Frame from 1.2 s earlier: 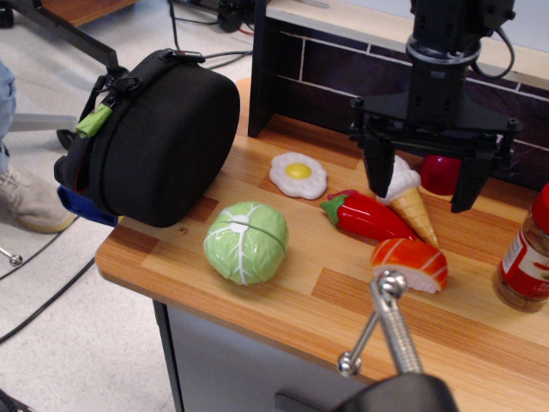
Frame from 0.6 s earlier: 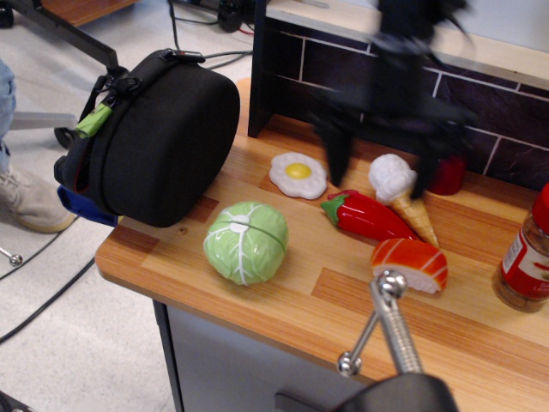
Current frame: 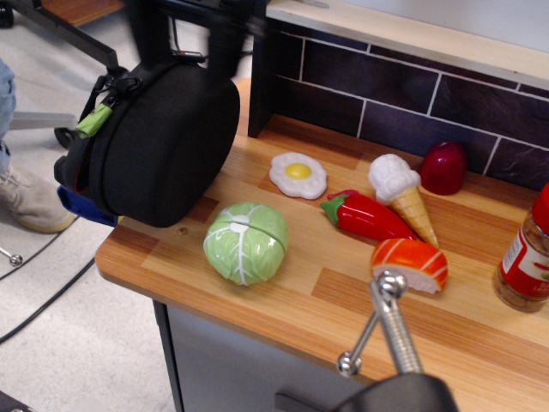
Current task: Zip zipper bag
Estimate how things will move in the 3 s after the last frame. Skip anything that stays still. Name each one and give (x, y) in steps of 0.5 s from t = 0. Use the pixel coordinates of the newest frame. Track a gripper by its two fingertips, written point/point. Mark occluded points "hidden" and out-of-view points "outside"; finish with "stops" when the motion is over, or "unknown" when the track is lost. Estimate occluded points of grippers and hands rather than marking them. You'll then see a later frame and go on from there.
green zipper pull tab: (94, 120) (94, 120) (94, 120) (94, 124) (90, 136) (75, 167) (60, 205)
black robot gripper: (153, 69)/(218, 84) (83, 81)/(137, 109) (81, 109)/(126, 139) (86, 125)/(114, 144) (85, 139)/(98, 148) (71, 169)/(83, 178) (57, 208)/(69, 216)

